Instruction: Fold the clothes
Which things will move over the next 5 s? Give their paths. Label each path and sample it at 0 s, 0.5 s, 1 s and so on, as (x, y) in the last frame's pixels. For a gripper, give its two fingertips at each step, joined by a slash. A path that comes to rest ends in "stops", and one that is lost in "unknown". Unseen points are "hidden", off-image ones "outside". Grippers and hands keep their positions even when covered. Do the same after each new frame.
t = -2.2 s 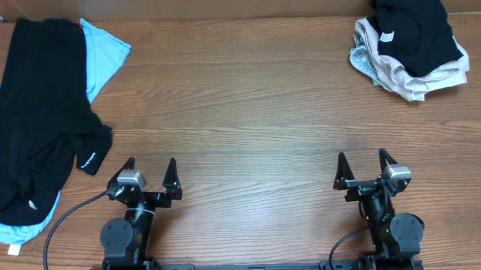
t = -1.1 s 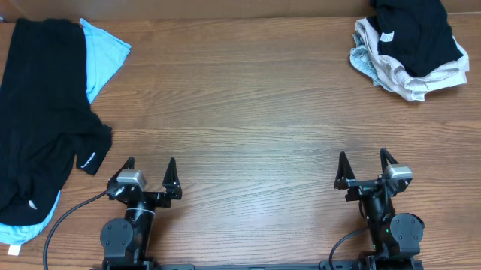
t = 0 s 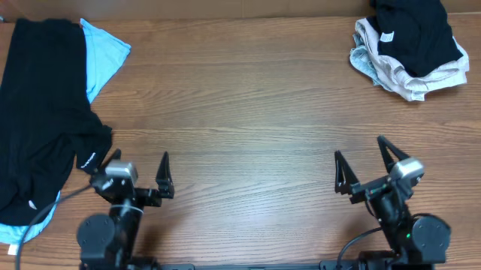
black polo shirt: (44, 121) (44, 121) (44, 121) (44, 121) (45, 121) (57, 111) (109, 68) (239, 57) (230, 51) (201, 44) (237, 48)
robot's left gripper: (120, 149)/(164, 152) (120, 121)/(162, 120) (113, 114)/(149, 111) (93, 138)/(123, 132) (102, 139)/(102, 139) (110, 86)/(110, 86) outside outside outside outside outside
robot's right gripper: (337, 151)/(377, 137) (326, 114)/(361, 106) (305, 105)/(332, 100) (304, 107)/(328, 103) (308, 105)/(326, 102) (308, 105)/(326, 102) (306, 106)/(323, 104) (303, 109)/(322, 107) (275, 116)/(285, 113) (241, 124)/(252, 117) (227, 118)/(242, 110)

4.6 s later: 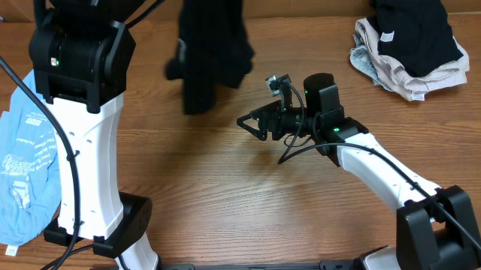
black polo shirt: (210, 43) (244, 49) (219, 46) (228, 46) (232, 52) (231, 62) (220, 61) (203, 84) (199, 75) (206, 47) (228, 77)
robot's left gripper: outside outside outside outside outside outside outside outside outside outside (230, 56)/(230, 56)
robot's right gripper: (239, 123)/(250, 115) (233, 115)/(239, 113) (236, 111)/(243, 109) (214, 115)/(223, 111) (219, 112)/(219, 112) (303, 94)/(303, 94) (359, 64)/(359, 64) (369, 84)/(369, 84) (347, 56)/(347, 56) (328, 8)/(328, 8) (322, 40)/(322, 40)

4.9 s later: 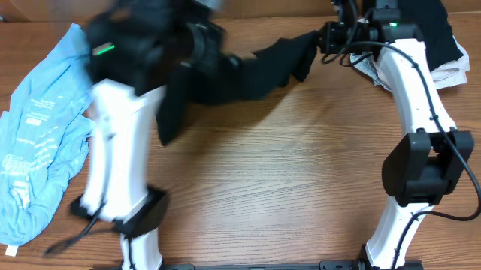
black polo shirt: (225, 76) (245, 83) (258, 89) (260, 91) (260, 91) (259, 91) (261, 91) (270, 93) stops
robot's left gripper: (213, 41)/(213, 41) (291, 132)/(291, 132) (273, 100)/(304, 117) (162, 43)/(200, 41) (162, 56)/(198, 53) (162, 54)/(198, 50) (162, 57)/(198, 55) (165, 72)/(199, 70) (185, 100)/(193, 100) (189, 135)/(195, 134) (184, 132)/(199, 131)
robot's right gripper: (316, 41)/(316, 41) (359, 41)/(366, 43) (366, 39)/(379, 47) (298, 61)/(317, 64) (290, 88)/(309, 91) (297, 104)/(297, 104) (335, 102)/(335, 102) (347, 133)/(351, 135) (346, 103)/(372, 116) (350, 92)/(378, 104) (342, 89)/(370, 100)

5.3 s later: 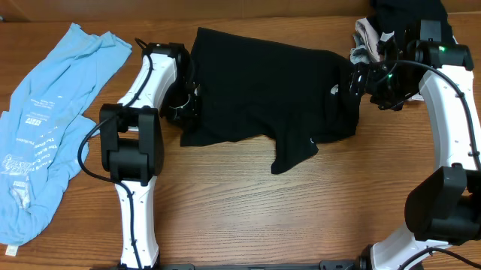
black polo shirt: (267, 92) (264, 92) (254, 93) (252, 93) (253, 93) (257, 95) (257, 95) stops
robot's left gripper: (189, 128)/(194, 128) (170, 121)/(170, 121) (140, 92)/(140, 92) (145, 90)/(145, 90) (144, 88)/(144, 88) (143, 88)/(143, 88) (147, 85)/(147, 85) (147, 85)/(147, 85) (147, 85)/(147, 85) (144, 83)/(145, 83) (94, 20)/(94, 20)
robot's right gripper: (342, 89)/(370, 100) (338, 91)/(365, 102) (294, 86)/(320, 89) (296, 98)/(318, 102) (331, 121)/(332, 121) (367, 148)/(369, 149) (345, 136)/(367, 145) (282, 149)/(303, 150) (287, 160)/(293, 161) (302, 152)/(302, 152) (428, 44)/(428, 44)

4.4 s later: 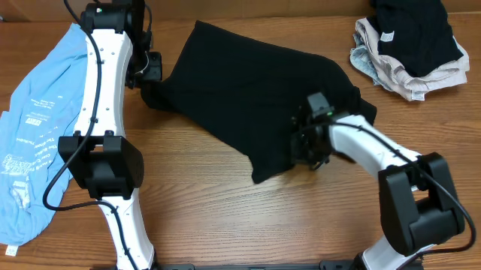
black polo shirt: (259, 97) (261, 96) (262, 95) (263, 86) (229, 26) (259, 15) (249, 48) (243, 80) (242, 110) (239, 113) (236, 103)
robot's left gripper: (147, 86)/(147, 86) (104, 26)/(104, 26) (58, 25)/(58, 25) (54, 9)/(54, 9) outside (89, 19)/(89, 19) (121, 68)/(121, 68) (122, 130)/(122, 130) (131, 169)/(132, 169) (138, 195)/(139, 194) (139, 177)/(139, 177)
robot's right gripper: (296, 160)/(296, 160) (408, 56)/(408, 56) outside (468, 0)/(469, 0) outside outside (366, 38)/(366, 38) (366, 101)/(366, 101) (351, 175)/(351, 175) (349, 176)/(349, 176) (354, 126)/(354, 126)

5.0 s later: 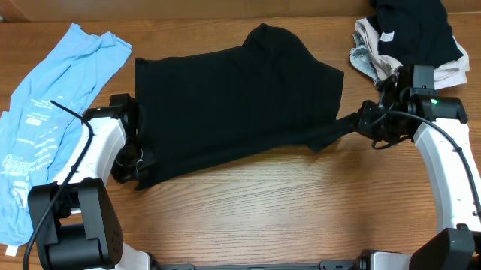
robot's left gripper: (139, 177)/(139, 177) (134, 145)/(134, 145) (132, 127)/(132, 127) (130, 122)/(132, 121) (126, 120)/(134, 116) (105, 119)/(141, 104) (140, 160)/(167, 147) (141, 159)/(158, 150) (136, 159)/(150, 151) (144, 153)/(144, 153) (145, 154)/(145, 154)
robot's right gripper: (354, 126)/(354, 126) (342, 109)/(342, 109) (339, 102)/(340, 102) (332, 101)/(332, 101) (326, 89)/(331, 90) (321, 93)/(351, 105) (323, 104)/(353, 118) (322, 108)/(349, 120) (318, 110)/(345, 121) (323, 114)/(347, 122) (323, 116)/(339, 121)

